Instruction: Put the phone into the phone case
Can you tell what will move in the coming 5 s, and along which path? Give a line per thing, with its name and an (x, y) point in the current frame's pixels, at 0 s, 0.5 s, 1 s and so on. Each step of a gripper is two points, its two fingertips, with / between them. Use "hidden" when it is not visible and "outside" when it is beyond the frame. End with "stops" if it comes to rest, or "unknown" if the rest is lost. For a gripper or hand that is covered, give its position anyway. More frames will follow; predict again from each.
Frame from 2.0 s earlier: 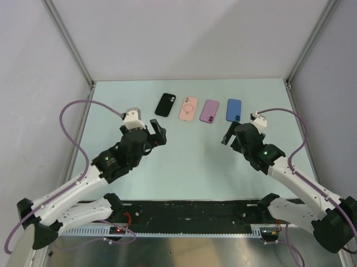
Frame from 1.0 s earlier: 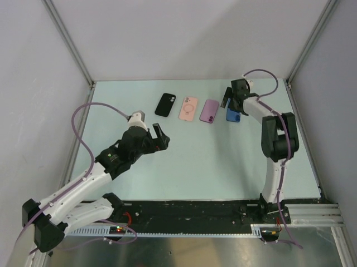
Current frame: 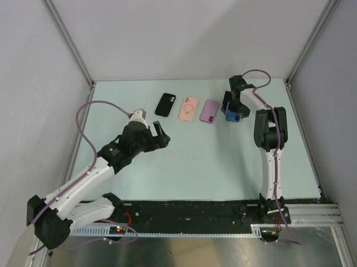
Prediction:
blue phone: (234, 110) (234, 111) (225, 131) (209, 145) (196, 150) (193, 152) (189, 155) hidden hidden (190, 132) (179, 137)
robot's left gripper: (151, 142)/(168, 138) (152, 140)/(169, 136) (166, 136)/(182, 131) (178, 142)/(192, 137) (185, 144)/(196, 139) (192, 141)/(192, 141) (182, 145)/(182, 145) (183, 145)/(183, 145) (176, 143)/(187, 134) (163, 126)/(176, 125) (161, 124)/(171, 124)
robot's right gripper: (226, 114)/(242, 117) (229, 115)/(240, 118) (220, 135)/(232, 137) (204, 153)/(215, 154) (192, 157)/(202, 156) (187, 160)/(202, 157) (184, 166)/(199, 156) (184, 162)/(190, 157) (192, 150)/(192, 150) (195, 128)/(195, 128) (191, 138)/(191, 138)

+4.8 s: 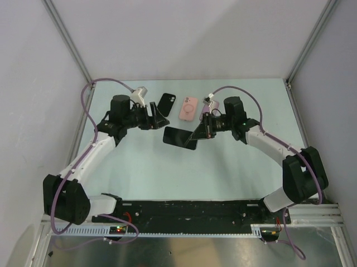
blue phone: (180, 138) (177, 135) (180, 126) (179, 127) (172, 125) (151, 124) (133, 127) (134, 128) (134, 128) (134, 128) (138, 132)
pink phone case: (189, 108) (189, 108) (189, 108) (189, 108) (189, 108) (189, 108) (189, 108) (189, 108) (189, 108) (188, 111) (187, 133)
robot's left gripper: (158, 122)/(169, 122) (166, 126)/(173, 126) (168, 124)/(171, 123) (170, 125)/(171, 124) (171, 124)/(171, 124) (142, 122)/(142, 122) (132, 126)/(132, 126) stops
robot's right gripper: (190, 138)/(190, 138) (188, 133)/(188, 133) (191, 125)/(191, 125) (190, 126)/(190, 126) (192, 122)/(189, 124) (188, 104)/(203, 108) (185, 109)/(201, 111) (182, 111)/(198, 113) (180, 115)/(196, 116) (184, 117)/(193, 117) (189, 135)/(198, 136)

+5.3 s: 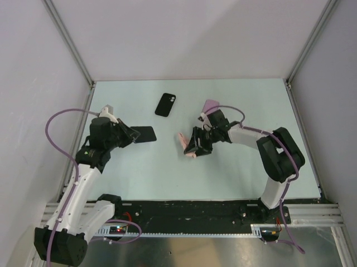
blue phone: (140, 135) (152, 145) (167, 142) (162, 142) (152, 142) (140, 143) (142, 141) (152, 138) (172, 137) (185, 143) (188, 147)
pink phone case: (187, 145) (183, 150) (186, 154) (189, 155) (190, 156) (189, 156) (188, 154) (187, 149) (191, 152) stops
robot's left gripper: (138, 133)/(138, 133) (152, 146)/(152, 146) (164, 141)/(164, 141) (169, 138)/(169, 138) (144, 140)/(144, 140) (138, 141)/(138, 141) (139, 140)/(139, 140) (149, 135)/(149, 135) (168, 136)/(168, 136) (181, 140)/(181, 140) (184, 144)/(184, 144)
robot's right gripper: (186, 152)/(193, 155) (183, 149)/(186, 157) (193, 144)/(193, 157) (200, 140)/(208, 149) (195, 143)/(205, 139) (188, 146)/(196, 138) (192, 143)/(192, 142) (205, 148)/(205, 148) (205, 154)/(220, 156) (211, 149)/(217, 151) (206, 149)/(210, 151)

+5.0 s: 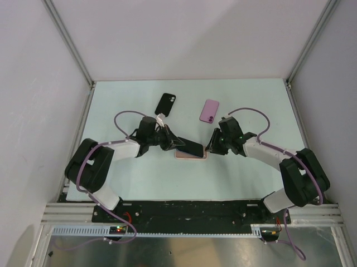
robot's left gripper: (184, 144)/(185, 144) (187, 146)/(187, 146) (188, 145)/(188, 145) (185, 152)/(190, 148) (179, 151)/(188, 147) (174, 153)/(180, 151) (177, 149)/(179, 149) (174, 151)/(179, 149) (176, 148)/(180, 147) (175, 150)/(178, 149) (177, 152)/(177, 152)

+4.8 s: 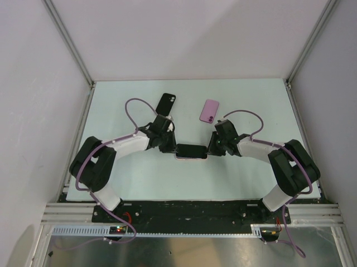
robot's right gripper: (206, 152)/(208, 153) (206, 152)/(208, 153) (206, 153)/(207, 153) (205, 153)/(207, 153) (205, 153)/(207, 153) (204, 151)/(209, 152) (201, 140)/(207, 140) (204, 144)/(211, 144) (205, 150)/(211, 151) stops

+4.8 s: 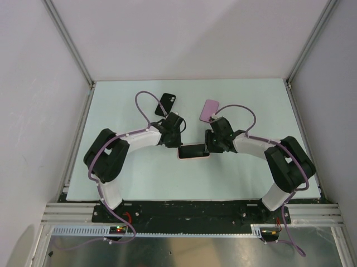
blue phone: (194, 151) (193, 151) (192, 151) (195, 152) (195, 152) (195, 152) (195, 152) (195, 152) (195, 152) (202, 155) (212, 155)
pink phone case: (194, 151) (193, 151) (192, 151) (195, 153) (195, 153) (195, 153) (195, 153) (195, 153) (195, 153) (202, 155) (212, 155)
robot's left gripper: (178, 147)/(180, 147) (179, 146)/(180, 146) (179, 143)/(180, 143) (181, 146)/(182, 146) (181, 146)/(182, 146) (181, 145)/(182, 145) (180, 144)/(184, 144) (178, 162)/(178, 162) (183, 163)/(183, 163) (193, 151)/(193, 151) (204, 152)/(204, 152)
robot's right gripper: (204, 151)/(209, 151) (205, 151)/(209, 152) (201, 154)/(208, 154) (209, 153)/(213, 153) (208, 150)/(211, 150) (209, 148)/(210, 148) (208, 148)/(213, 148) (199, 136)/(204, 136) (196, 143)/(200, 142) (211, 153)/(215, 153) (222, 152)/(225, 153)

